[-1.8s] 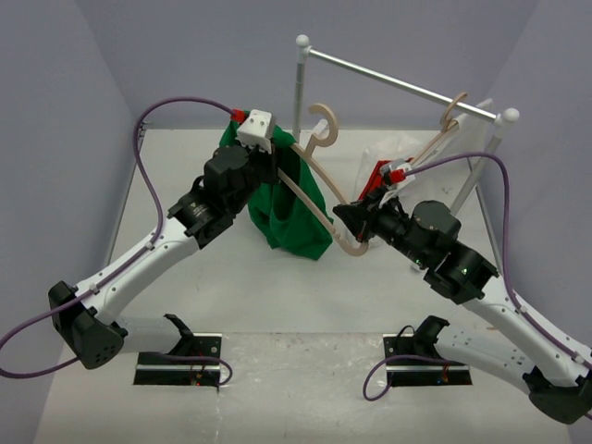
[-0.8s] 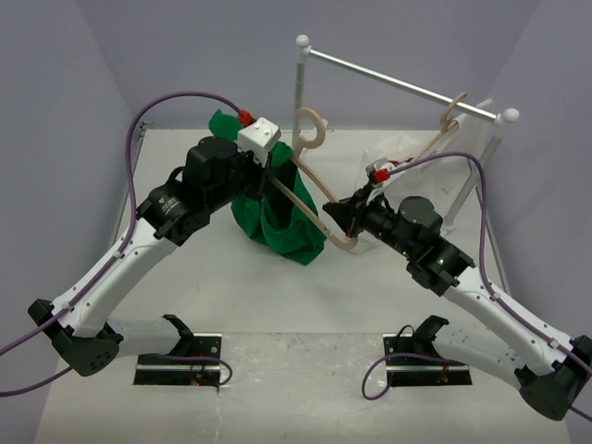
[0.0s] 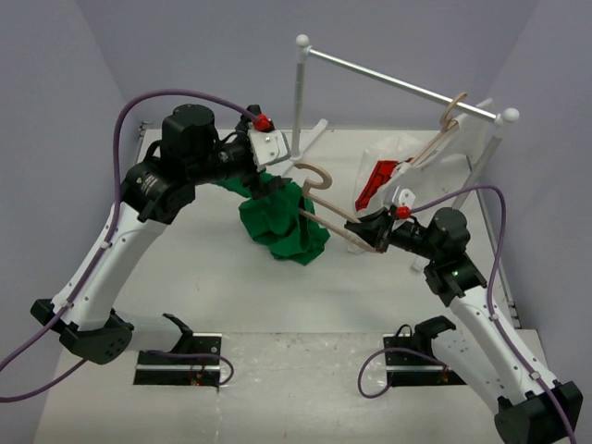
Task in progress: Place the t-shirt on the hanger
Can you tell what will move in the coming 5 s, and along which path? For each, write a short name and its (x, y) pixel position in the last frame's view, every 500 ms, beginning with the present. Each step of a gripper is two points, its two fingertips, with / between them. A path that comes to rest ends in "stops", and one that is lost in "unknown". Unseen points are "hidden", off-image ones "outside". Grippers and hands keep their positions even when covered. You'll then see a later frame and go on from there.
green t-shirt: (278, 216) (262, 233) (261, 240) (262, 239) (255, 234) (248, 231) (244, 229) (263, 216) (275, 213) (281, 219) (282, 219)
beige wooden hanger: (306, 202) (306, 216) (307, 217) (307, 211) (285, 194) (269, 183) (261, 180) (266, 184) (277, 180) (288, 178) (291, 179)
robot's left gripper: (278, 133)/(292, 177) (274, 184)/(275, 218) (276, 197)/(278, 219) (278, 210)/(278, 212) (260, 202)/(260, 203) (240, 197)/(241, 198) (244, 192)/(245, 193) (239, 206)/(240, 207) (255, 198)/(256, 199) (264, 193)/(266, 194) (270, 196)/(271, 197)
robot's right gripper: (345, 224)/(346, 223) (348, 225)/(348, 224) (351, 222)/(351, 220) (350, 217)/(351, 216) (352, 197)/(373, 175) (310, 222)/(324, 211) (278, 233)/(281, 233) (364, 139)/(364, 139) (349, 141)/(349, 141) (306, 159)/(307, 158) (324, 178)/(342, 168)

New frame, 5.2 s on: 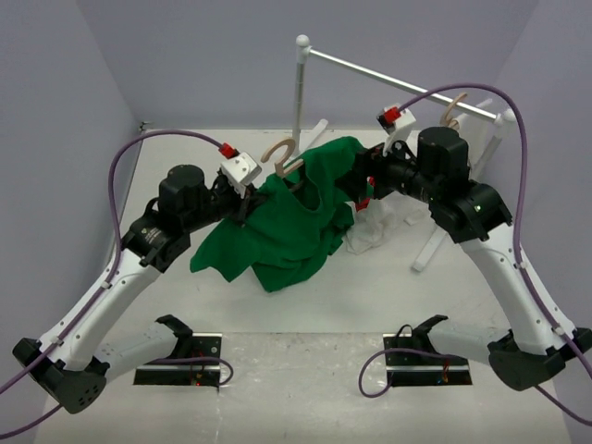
green t-shirt: (281, 216) (286, 234) (305, 242) (311, 240) (344, 233) (340, 226) (341, 232) (341, 231) (345, 237) (347, 238) (341, 235)
beige wooden hanger: (290, 179) (309, 205) (315, 225) (324, 220) (344, 213) (348, 208) (347, 210) (349, 206) (348, 212) stops
robot's left gripper: (266, 194)/(267, 195) (286, 208)/(287, 210) (294, 222)/(293, 223) (292, 192)/(295, 225) (206, 174)/(239, 184) (240, 183)/(259, 192) (261, 185)/(261, 185) (202, 174)/(202, 174) (212, 179)/(230, 177) (266, 194)/(269, 200) (261, 194)/(261, 194)
robot's right gripper: (336, 181)/(360, 169) (343, 202)/(357, 174) (323, 212)/(323, 185) (320, 180)/(320, 179) (363, 162)/(363, 162) (372, 157)/(373, 156) (372, 158)/(373, 157) (375, 155)/(376, 154) (369, 161)/(370, 161) stops

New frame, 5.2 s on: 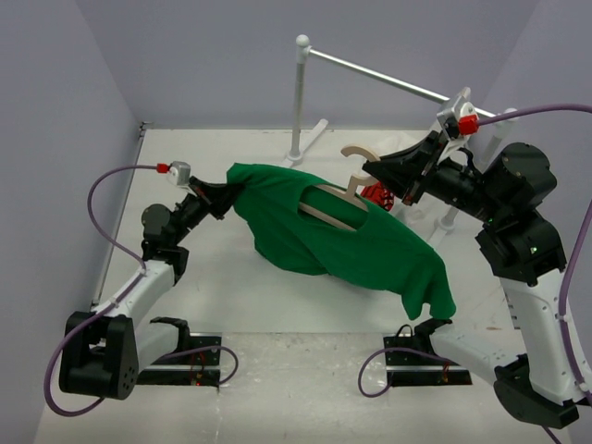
green t-shirt: (339, 234) (340, 240) (327, 246) (315, 248) (311, 249) (291, 233) (269, 228) (273, 221) (275, 229) (282, 234) (290, 227)
beige wooden hanger: (345, 211) (338, 213) (315, 222) (304, 228) (301, 230) (283, 209) (266, 198) (267, 189) (280, 192) (291, 205) (295, 196)
robot's left gripper: (242, 184)/(242, 184) (223, 167)/(243, 177) (285, 173)/(287, 204) (309, 201)/(308, 209) (312, 202)/(312, 202) (282, 178)/(282, 178) (267, 166)/(267, 167) (268, 162)/(268, 162) (285, 161)/(285, 162) (302, 184)/(301, 185) (302, 166)/(298, 176)
robot's right gripper: (366, 162)/(367, 161) (357, 164)/(358, 163) (318, 181)/(318, 180) (310, 185)/(310, 184) (310, 192)/(311, 182) (383, 204)/(414, 185) (379, 196)/(382, 194) (406, 165)/(407, 165) (380, 191)/(405, 175) (333, 210)/(341, 193) (332, 210)/(332, 209)

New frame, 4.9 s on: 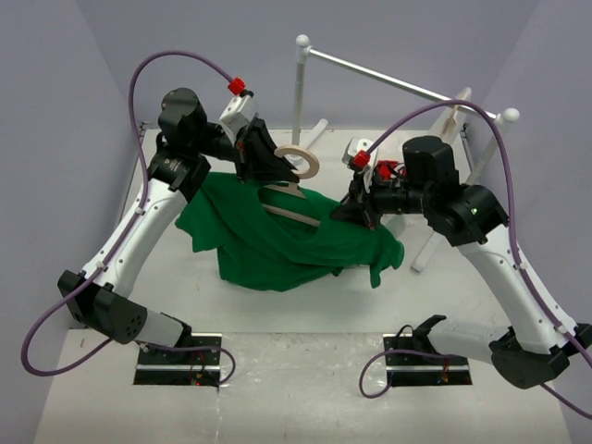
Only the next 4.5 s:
green t-shirt: (285, 232) (313, 207) (358, 209) (357, 194) stops
beige wooden hanger: (290, 203) (318, 171) (386, 152) (392, 121) (387, 113) stops
robot's left gripper: (300, 178)/(300, 178) (225, 85)/(256, 91) (172, 138)/(209, 134) (185, 197)/(219, 196) (195, 221)/(226, 224) (177, 224)/(210, 218) (149, 220)/(184, 207) (151, 225)/(186, 213) stops
robot's right gripper: (332, 213)/(333, 211) (349, 190)/(350, 190) (396, 179)/(398, 179) (391, 142)/(393, 143) (375, 148)/(377, 148) (339, 143)/(370, 152) (421, 176)/(460, 177) (432, 226)/(471, 231) (439, 226)/(479, 234) (441, 226)/(481, 235)

